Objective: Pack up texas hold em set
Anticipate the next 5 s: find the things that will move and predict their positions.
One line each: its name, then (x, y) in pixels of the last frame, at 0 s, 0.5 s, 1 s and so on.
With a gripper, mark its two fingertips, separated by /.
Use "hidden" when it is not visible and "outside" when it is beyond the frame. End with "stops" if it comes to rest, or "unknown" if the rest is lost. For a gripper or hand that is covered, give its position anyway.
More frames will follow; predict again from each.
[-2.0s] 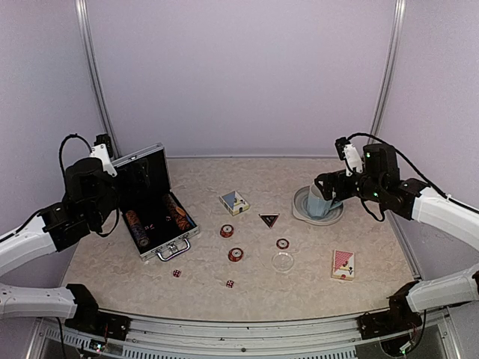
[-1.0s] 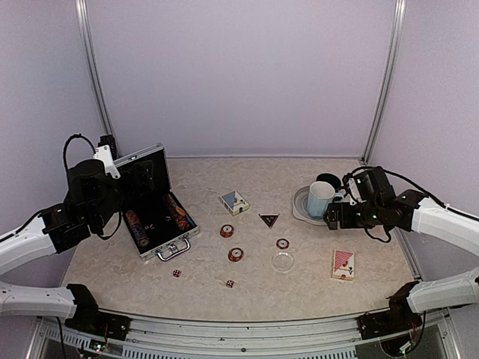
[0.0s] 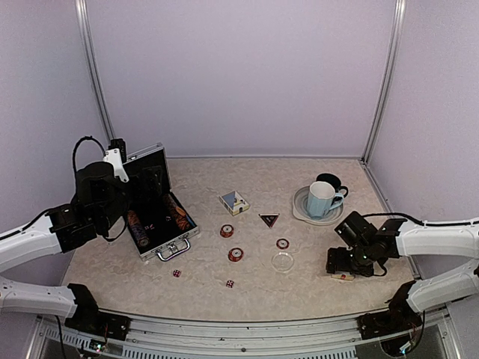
red playing card deck: (343, 265) (333, 260) (285, 240) (251, 230) (239, 239) (236, 246) (238, 248) (220, 240) (173, 213) (156, 210) (151, 205)
robot's left gripper: (131, 174)/(161, 168) (149, 177)/(180, 177) (189, 192)/(211, 208) (211, 210)/(223, 238) (216, 220)/(221, 255) (225, 227)/(227, 261) (229, 235)/(230, 255) (212, 229)/(216, 249) (160, 199)/(171, 216) (146, 198)/(159, 215) (144, 193)/(155, 211)
robot's right gripper: (327, 266)/(354, 269) (326, 267)/(345, 265) (281, 249)/(294, 238) (252, 245)/(254, 227) (246, 255)/(242, 236) (245, 263)/(239, 243) (245, 264)/(240, 245) (241, 259)/(241, 229) (246, 241)/(251, 214) (245, 249)/(248, 221) (245, 252)/(247, 224)

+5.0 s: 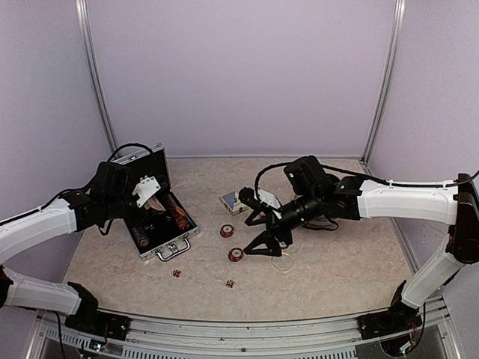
red playing card deck: (151, 205) (151, 204) (151, 204) (152, 204) (152, 205) (151, 206) (151, 207) (149, 214) stops
robot's left gripper: (144, 193)/(156, 211) (145, 194)/(156, 211) (147, 194)/(157, 210) (146, 195)/(157, 210) (147, 197)/(158, 211) (148, 197)/(158, 211) (144, 197)/(156, 211) (138, 196)/(153, 213) (140, 201)/(160, 217) (131, 211)/(155, 223) (127, 216)/(151, 228)
robot's right gripper: (245, 252)/(247, 224) (245, 252)/(247, 225) (245, 254)/(246, 227) (244, 255)/(246, 228) (244, 255)/(246, 228) (244, 256)/(246, 229) (244, 256)/(246, 229) (244, 257)/(246, 230) (244, 258)/(245, 232) (244, 260)/(245, 235) (243, 261)/(245, 236)

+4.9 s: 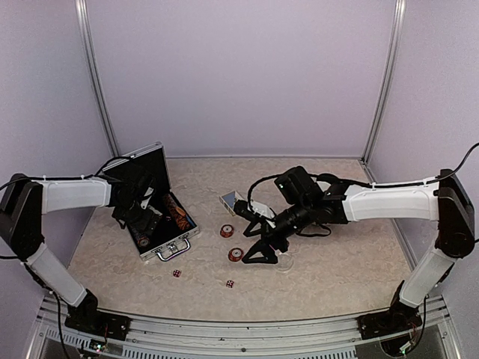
robot's left gripper: (128, 217)/(153, 228) (129, 212)/(148, 223) (133, 210)/(151, 221) (134, 210)/(151, 223) (136, 212)/(150, 224) (136, 211)/(148, 224) (141, 207)/(152, 221) (143, 208)/(154, 223) (140, 195)/(158, 214) (143, 204)/(166, 220) (148, 217)/(159, 223)
robot's right gripper: (243, 261)/(245, 235) (243, 263)/(245, 238) (243, 263)/(245, 238) (243, 265)/(245, 240) (244, 266)/(246, 241) (244, 266)/(246, 242) (244, 268)/(246, 244) stops

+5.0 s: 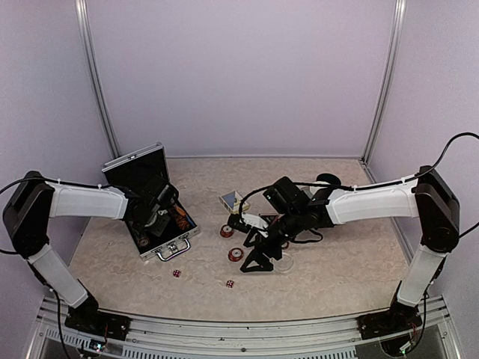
robot's left gripper: (148, 218)/(158, 224) (149, 215)/(155, 218) (137, 210)/(143, 213) (134, 209)/(139, 211) (135, 208)/(141, 211) (134, 206)/(140, 208) (131, 213)/(138, 215) (133, 214)/(139, 216) (134, 208)/(142, 211) (138, 207)/(147, 211) (137, 207)/(149, 212)

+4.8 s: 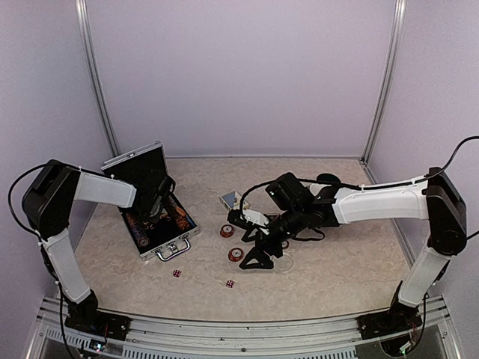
robot's left gripper: (137, 208)/(148, 212) (139, 195)/(161, 202) (159, 203)/(187, 209) (173, 209)/(197, 205) (179, 218)/(197, 214) (185, 216)/(199, 213) (185, 218)/(196, 215) (187, 218)/(195, 216) (188, 220)/(193, 219) stops
robot's right gripper: (241, 267)/(243, 241) (242, 263)/(244, 236) (242, 254)/(248, 228) (242, 248)/(252, 223) (241, 247)/(251, 222) (243, 250)/(252, 225) stops

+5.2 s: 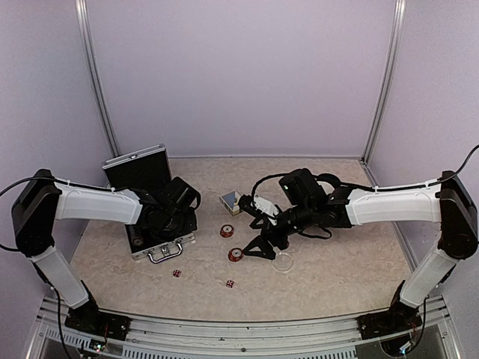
robot's left gripper: (186, 224)/(189, 223) (187, 218)/(188, 218) (162, 207)/(163, 207) (146, 212)/(146, 212) (143, 212)/(145, 213) (140, 207)/(152, 209) (157, 202)/(176, 203) (168, 210)/(185, 208) (173, 214)/(184, 212) (176, 214)/(180, 213) (179, 210)/(181, 210)

